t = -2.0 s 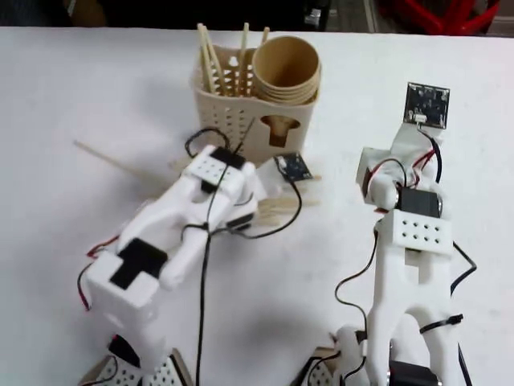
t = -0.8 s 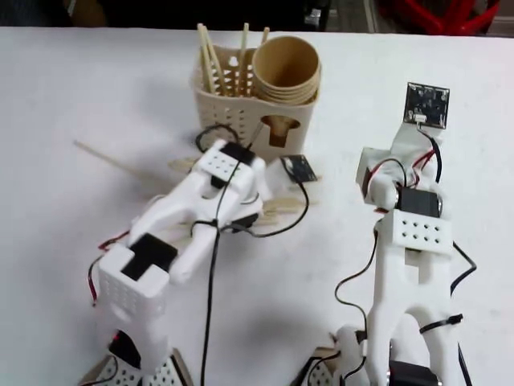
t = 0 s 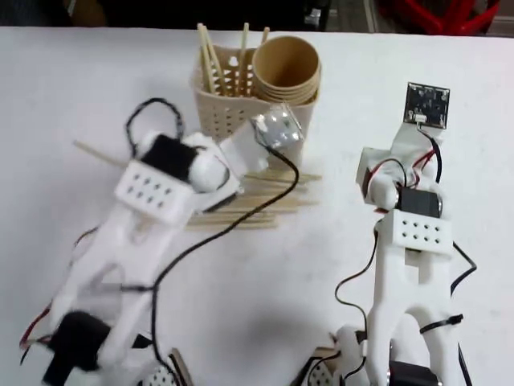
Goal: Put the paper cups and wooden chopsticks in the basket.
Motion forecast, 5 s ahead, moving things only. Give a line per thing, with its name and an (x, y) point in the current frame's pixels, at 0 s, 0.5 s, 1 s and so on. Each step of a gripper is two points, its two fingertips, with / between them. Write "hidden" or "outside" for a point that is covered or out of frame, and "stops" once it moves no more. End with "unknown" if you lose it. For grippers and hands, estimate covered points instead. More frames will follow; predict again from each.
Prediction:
wooden chopstick: (213, 184) (220, 109) (239, 58) (242, 64) (245, 69) (248, 74) stops
left gripper: (218, 179)/(222, 184) (218, 105)/(225, 109) (236, 51)/(243, 55) (190, 57)/(205, 61) (143, 64)/(167, 67) (98, 78)/(128, 81) (61, 125)/(88, 126) (48, 172)/(73, 171) (68, 215)/(90, 212) (77, 238)/(98, 234) (79, 243)/(100, 240)
right gripper: (385, 179)/(402, 182) (385, 179)/(402, 182) (385, 179)/(402, 182) (385, 179)/(402, 182) (385, 179)/(402, 182) (380, 179)/(396, 181) (352, 179)/(370, 176) (299, 191)/(316, 183) (222, 218)/(235, 202) (188, 230)/(198, 210) (184, 230)/(192, 212)

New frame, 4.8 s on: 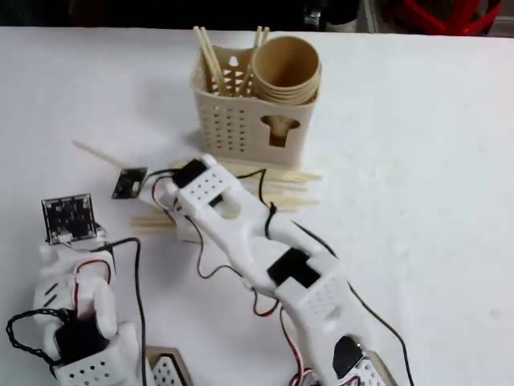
wooden chopstick: (204, 217) (206, 216) (210, 222) (213, 217) (220, 195) (229, 141) hidden (231, 53) (222, 67) (209, 84) (209, 84)
wooden chopstick: (203, 221) (203, 220) (207, 226) (209, 220) (219, 197) (227, 142) hidden (230, 55) (222, 67) (212, 83) (212, 83)
wooden chopstick: (206, 227) (206, 224) (205, 237) stops
left gripper: (79, 243)/(100, 240) (79, 243)/(100, 240) (79, 243)/(100, 240) (79, 243)/(100, 240) (79, 243)/(100, 240) (79, 243)/(100, 240) (79, 243)/(100, 240) (79, 243)/(100, 240) (80, 243)/(100, 240) (84, 234)/(102, 232) (106, 192)/(112, 194)
right gripper: (184, 232)/(193, 212) (185, 225)/(191, 211) (187, 225)/(191, 216) (190, 217)/(193, 210) (202, 192)/(206, 186) (222, 140)/(227, 135) (226, 64)/(233, 60) (223, 51)/(236, 47) (239, 68)/(257, 63) (275, 99)/(295, 94) (344, 142)/(364, 141)

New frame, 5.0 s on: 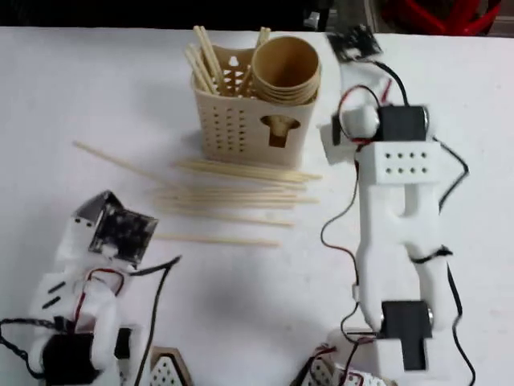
wooden chopstick: (245, 200) (245, 200) (245, 200) (245, 200) (245, 200) (245, 200) (245, 200) (245, 200) (244, 202) (242, 200) (237, 193)
left gripper: (106, 192)/(112, 194) (160, 211)/(164, 220) (208, 220)/(209, 239) (223, 197)/(225, 234) (228, 190)/(231, 226) (232, 182)/(235, 216) (234, 179)/(237, 211) (235, 180)/(238, 209) (235, 189)/(238, 210) (234, 193)/(236, 206) (229, 190)/(231, 198)
right gripper: (344, 142)/(364, 141) (371, 161)/(391, 163) (395, 177)/(413, 180) (399, 177)/(418, 181) stops

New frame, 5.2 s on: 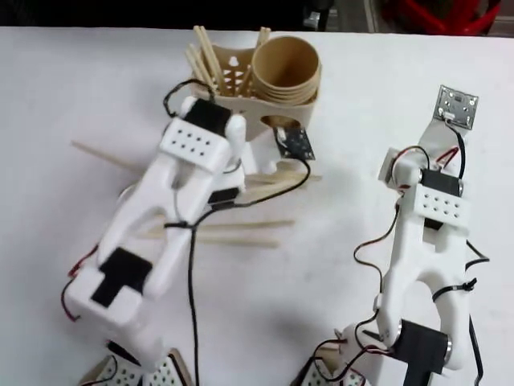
wooden chopstick: (234, 191) (221, 164) (218, 114) (229, 59) (230, 41) (225, 60) (222, 71) stops
wooden chopstick: (219, 194) (209, 169) (209, 122) (224, 68) (227, 46) (243, 63) (251, 72) stops
wooden chopstick: (215, 199) (205, 175) hidden (107, 223) stops
left gripper: (226, 188)/(228, 195) (213, 163)/(217, 170) (210, 117)/(216, 122) (223, 62)/(230, 66) (226, 38)/(234, 41) (214, 52)/(234, 60) (199, 83)/(223, 98) (218, 150)/(233, 178) (236, 202)/(242, 236) (239, 213)/(243, 246) (239, 217)/(243, 240)

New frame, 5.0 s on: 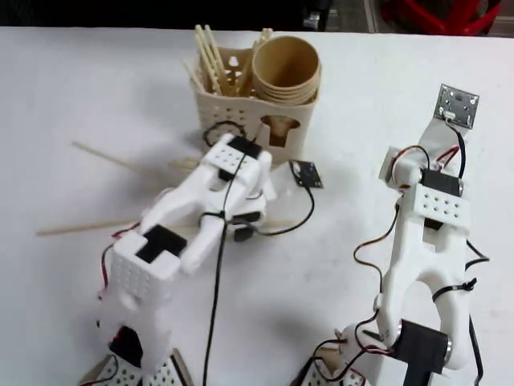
wooden chopstick: (207, 235) (207, 229) (206, 207) (218, 139) (230, 71) (233, 34) (233, 52) (249, 100) (244, 109) stops
wooden chopstick: (223, 227) (220, 225) (219, 202) (227, 133) (235, 64) (235, 26) (233, 41) (243, 78) stops
left gripper: (239, 217)/(243, 240) (237, 219)/(239, 226) (234, 195)/(236, 201) (238, 121)/(243, 126) (242, 47)/(250, 51) (238, 5)/(248, 9) (221, 15)/(239, 21) (176, 47)/(204, 56) (113, 96)/(140, 109) (115, 137)/(134, 164) (136, 160)/(149, 192)

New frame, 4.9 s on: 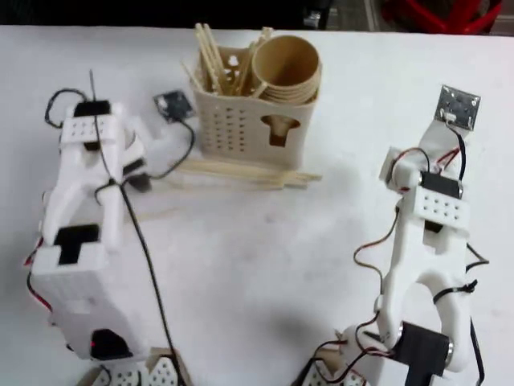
wooden chopstick: (239, 175) (239, 175) (239, 175) (239, 175) (239, 175) (239, 175) (239, 175) (239, 175) (239, 175) (239, 177) (240, 190)
wooden chopstick: (242, 171) (242, 171) (242, 171) (242, 171) (242, 171) (242, 171) (242, 171) (242, 171) (242, 171) (242, 173) (243, 185)
left gripper: (133, 159)/(145, 191) (150, 164)/(163, 197) (158, 167)/(166, 188) (157, 172)/(160, 192) (129, 182)/(136, 200) (86, 193)/(98, 202) (69, 212)/(86, 214) (71, 235)/(89, 233) stops
right gripper: (402, 179)/(420, 183) (402, 179)/(420, 183) (402, 179)/(420, 183) (402, 179)/(420, 183) (368, 180)/(387, 180) (312, 184)/(331, 177) (247, 188)/(264, 174) (177, 194)/(189, 171) (167, 189)/(178, 164) (171, 188)/(181, 163) (176, 192)/(183, 174)

